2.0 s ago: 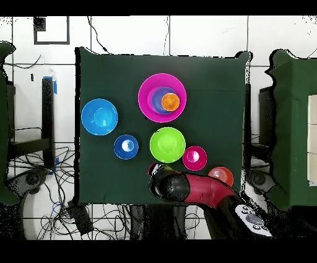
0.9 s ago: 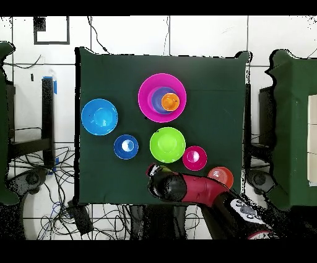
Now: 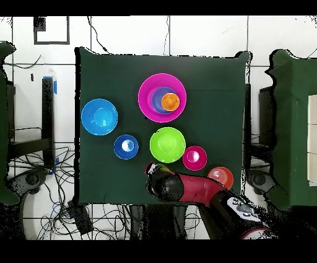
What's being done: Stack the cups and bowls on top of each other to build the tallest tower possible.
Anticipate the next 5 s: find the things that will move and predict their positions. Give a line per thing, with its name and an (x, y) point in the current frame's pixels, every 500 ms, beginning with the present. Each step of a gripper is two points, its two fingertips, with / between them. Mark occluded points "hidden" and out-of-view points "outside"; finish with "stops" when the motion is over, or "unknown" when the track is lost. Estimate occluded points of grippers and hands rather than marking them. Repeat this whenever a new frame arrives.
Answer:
gripper: (153, 166)/(161, 171) (156, 166)/(163, 171) (161, 165)/(168, 170) (164, 164)/(171, 170) (161, 168)/(169, 174) (158, 172)/(166, 177) (155, 174)/(163, 179) (151, 176)/(158, 181) (149, 179)/(155, 182) (155, 181)/(155, 181) (156, 181)/(156, 181)

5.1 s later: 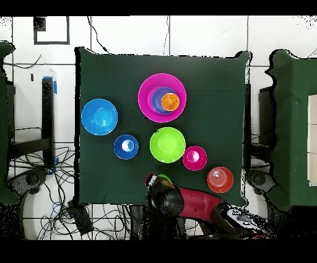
small green cup: (163, 183) (171, 177) (177, 177) (179, 175) (181, 172) (182, 165) (181, 158) hidden hidden hidden hidden
gripper: (158, 179)/(158, 179) (167, 176)/(167, 176) (172, 175)/(172, 175) (175, 172)/(175, 172) (176, 169)/(176, 169) (176, 161)/(176, 161) (175, 149)/(175, 149) (174, 136)/(174, 136) (179, 119)/(179, 119) (177, 104)/(177, 104) (174, 98)/(174, 98)

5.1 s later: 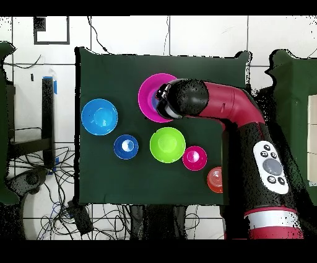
gripper: (173, 98)/(173, 98) (172, 101)/(172, 101) (171, 102)/(171, 102) (171, 100)/(171, 100) (171, 100)/(171, 100) (170, 102)/(170, 102) (169, 102)/(169, 102) (168, 100)/(171, 103) (165, 98)/(174, 104) (167, 96)/(175, 102) (164, 97)/(173, 103)

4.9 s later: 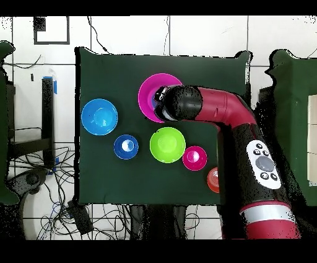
gripper: (167, 96)/(176, 102) (157, 98)/(167, 104) (149, 98)/(159, 104) (143, 98)/(152, 103) (135, 102)/(145, 108) (131, 110)/(140, 115) (130, 115)/(139, 121) (131, 117)/(140, 122) (132, 115)/(140, 120) (131, 118)/(139, 124) (129, 121)/(137, 127)

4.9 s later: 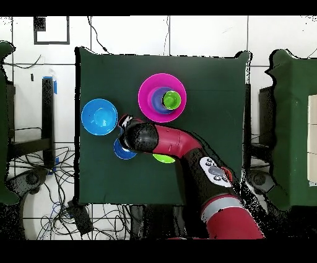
gripper: (129, 121)/(137, 126) (127, 124)/(135, 129) (121, 125)/(129, 131) (116, 125)/(124, 131) (112, 125)/(120, 131) (112, 127)/(120, 132) (121, 132)/(129, 138) (129, 137)/(137, 144) (128, 144)/(135, 150) (124, 145)/(130, 152) (118, 146)/(124, 152)

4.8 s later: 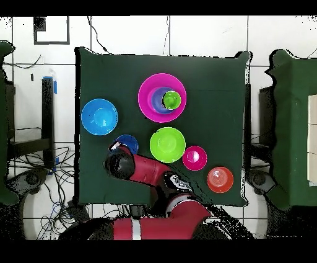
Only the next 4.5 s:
dark blue cup: (126, 147) (125, 148) (123, 149) (123, 150) (129, 150) (133, 150) (138, 149) (143, 147) (148, 146) (151, 144)
gripper: (121, 146)/(127, 152) (114, 146)/(120, 153) (107, 147)/(113, 153) (109, 148)/(115, 155) (119, 143)/(125, 150) (130, 140)/(130, 140) (131, 139)/(131, 139) (136, 138)/(136, 138) (141, 138)/(141, 138) (144, 134)/(144, 134)

